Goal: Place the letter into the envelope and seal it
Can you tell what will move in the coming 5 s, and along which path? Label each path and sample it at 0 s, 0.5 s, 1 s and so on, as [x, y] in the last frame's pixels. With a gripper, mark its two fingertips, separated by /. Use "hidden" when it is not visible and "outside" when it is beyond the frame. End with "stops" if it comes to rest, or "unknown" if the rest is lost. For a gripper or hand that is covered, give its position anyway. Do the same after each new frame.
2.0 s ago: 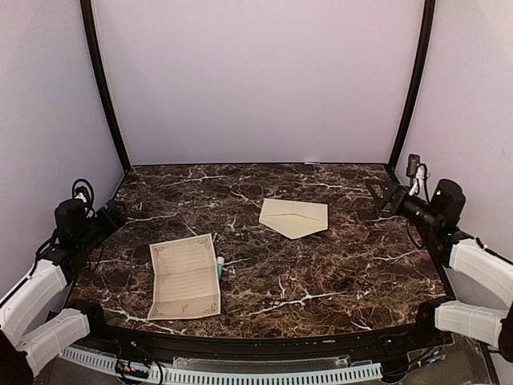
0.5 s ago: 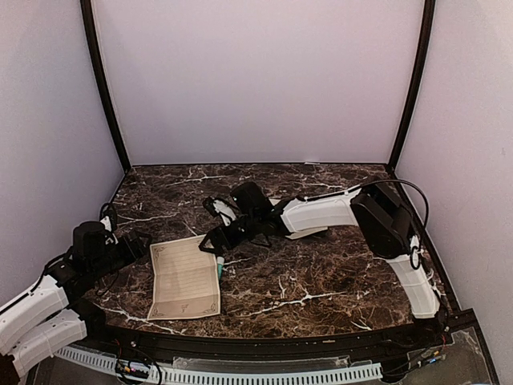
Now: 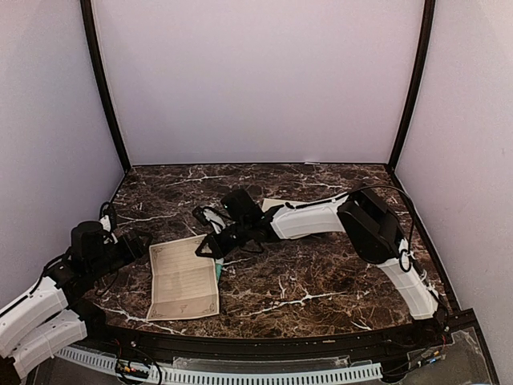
lined letter paper: [184, 278] [188, 254] [209, 193] [223, 153] [217, 157] [214, 159] [201, 154] [188, 165] [182, 175] [183, 179] [179, 182]
robot's left gripper: [135, 246]/[151, 236] [140, 237]/[152, 229] [144, 229]/[150, 228] [162, 233]/[163, 233] [175, 209]/[170, 213] [180, 211]/[174, 219] [175, 214]/[171, 224] [172, 200]/[167, 212] [176, 199]/[169, 212] [180, 197]/[172, 209] [181, 194]/[169, 209]
robot's right gripper: [197, 254]/[199, 253] [198, 233]/[198, 233] [224, 181]/[224, 181] [258, 117]/[258, 117] [248, 131]/[248, 131] [244, 137]/[244, 137] [237, 120]/[237, 120] [230, 132]/[230, 132] [224, 146]/[224, 146] [220, 164]/[220, 164] [219, 168]/[219, 168]

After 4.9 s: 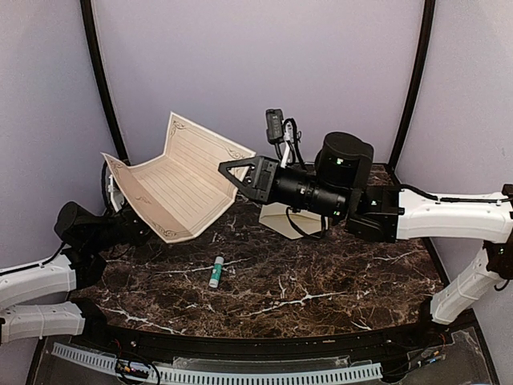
lined letter paper: [179, 182] [180, 180] [177, 185] [183, 182] [189, 185] [195, 191] [195, 190] [210, 195] [227, 204] [232, 211] [232, 212]
robot's left gripper: [181, 195]/[171, 209] [180, 195]/[166, 210] [177, 201]/[161, 218] [173, 197]/[155, 214] [178, 199]/[170, 203] [177, 199]/[176, 199] [178, 193]/[178, 194] [192, 197]/[192, 197] [218, 205]/[218, 205] [225, 206]/[225, 206] [227, 207]/[227, 207]
robot's right gripper: [220, 168]/[220, 168] [220, 170]/[220, 170] [221, 168]/[221, 168] [221, 168]/[221, 168] [217, 179]/[217, 179] [215, 186]/[215, 186] [223, 208]/[234, 191] [282, 147]/[292, 136] [237, 203]/[245, 191] [235, 206]/[240, 197] [234, 219]/[240, 202]

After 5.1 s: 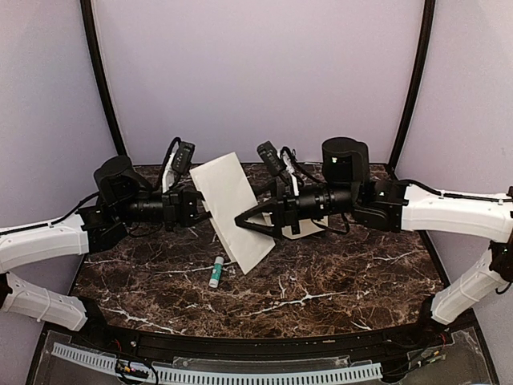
lined letter paper: [232, 212] [236, 212] [247, 218] [249, 233] [247, 237] [244, 219] [240, 200] [235, 181] [232, 178] [230, 179] [230, 183]
robot's left gripper: [227, 206]/[227, 206] [233, 207]/[232, 208] [202, 174]/[202, 193] [221, 176]/[223, 197] [232, 203]/[228, 221] [235, 214]/[235, 214] [221, 172]/[221, 172] [213, 159]/[213, 159] [206, 160]/[206, 160] stops
robot's right gripper: [236, 222]/[241, 206] [239, 223]/[239, 221] [251, 228]/[251, 228] [255, 249]/[255, 249] [252, 251]/[252, 251] [250, 251]/[250, 250] [257, 209]/[281, 178] [230, 227]/[262, 188] [216, 214]/[240, 190] [222, 200]/[240, 183] [227, 192]/[237, 182]

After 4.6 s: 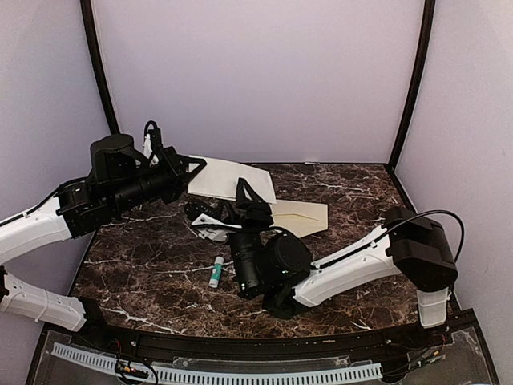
lined letter paper: [230, 180] [230, 185] [235, 189] [273, 171] [327, 164] [353, 182] [356, 198] [344, 199] [337, 198] [348, 188] [343, 186]
cream envelope: [293, 217] [293, 217] [293, 217] [293, 217] [293, 217] [293, 217] [293, 218] [290, 223] [289, 230] [292, 241] [289, 240]
robot's left gripper: [204, 163]/[204, 163] [206, 165]/[206, 164] [207, 170]/[210, 164] [174, 161]/[193, 144] [214, 161]/[240, 169] [268, 190]/[289, 204] [270, 190]/[287, 193] [274, 197]/[289, 197] [263, 216]/[277, 214] [258, 244]/[275, 246] [255, 236]/[272, 238]
robot's right gripper: [223, 196]/[240, 180] [228, 192]/[234, 185] [235, 188]/[235, 188] [266, 164]/[266, 164] [325, 157]/[325, 157] [358, 189]/[358, 189] [358, 199]/[358, 199] [342, 198]/[342, 198] [335, 199]/[335, 199] [349, 189]/[349, 189] [336, 205]/[336, 205]

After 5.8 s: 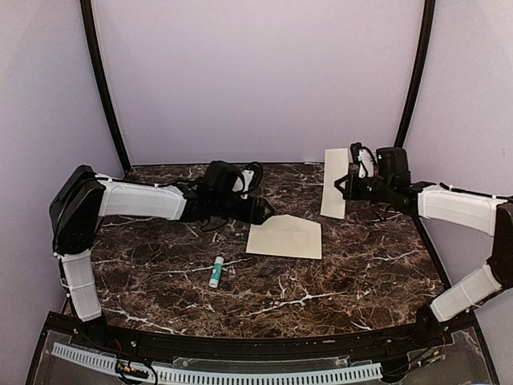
lined letter paper: [335, 183] [341, 214] [343, 223] [339, 229] [335, 234] [331, 236] [330, 237] [333, 235] [339, 188] [327, 196] [302, 206]
cream envelope: [285, 238] [285, 238] [285, 238] [285, 239] [286, 241] [289, 244] [291, 245] [293, 244] [291, 223] [273, 232] [273, 239]
robot's left gripper: [254, 208]/[272, 213] [261, 212]/[275, 216] [258, 223]/[270, 225] [255, 228]/[266, 228] [257, 233]/[264, 232] [262, 239]/[265, 239] [269, 243]/[272, 242] [274, 243]/[274, 243] [267, 219]/[267, 219] [250, 226]/[251, 226] [251, 231]/[251, 231]
robot's right gripper: [335, 184]/[335, 184] [342, 219]/[342, 219] [344, 223]/[344, 223] [341, 228]/[341, 228] [334, 235]/[334, 235] [334, 236]/[334, 236] [334, 238]/[334, 238] [336, 236]/[336, 236] [339, 191]/[339, 191] [329, 201]/[329, 201] [307, 208]/[307, 208]

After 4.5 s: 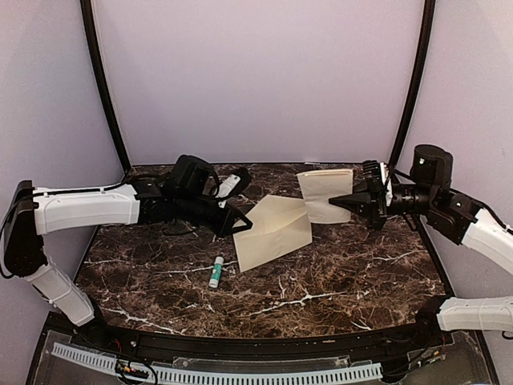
lined letter paper: [327, 197] [302, 206] [295, 217] [291, 231] [288, 238] [282, 247] [278, 250] [275, 252] [274, 254] [269, 257] [269, 255]
cream envelope: [273, 232] [273, 239] [280, 252] [280, 260] [279, 261] [277, 260] [274, 259] [272, 259] [273, 265] [268, 262] [268, 262]
robot's left gripper: [250, 226]/[251, 226] [251, 231]/[251, 231] [257, 242]/[257, 242] [259, 250]/[259, 251] [260, 251]/[260, 251] [261, 252]/[261, 252] [260, 252]/[260, 252] [255, 245]/[255, 246] [251, 254]/[251, 254] stops
robot's right gripper: [329, 201]/[329, 201] [307, 208]/[307, 208] [300, 218]/[300, 218] [295, 230]/[295, 230] [293, 240]/[293, 240] [290, 245]/[290, 245] [283, 246]/[283, 246] [282, 249]/[282, 249] [283, 247]/[283, 247] [280, 257]/[280, 257] [279, 255]/[277, 224]

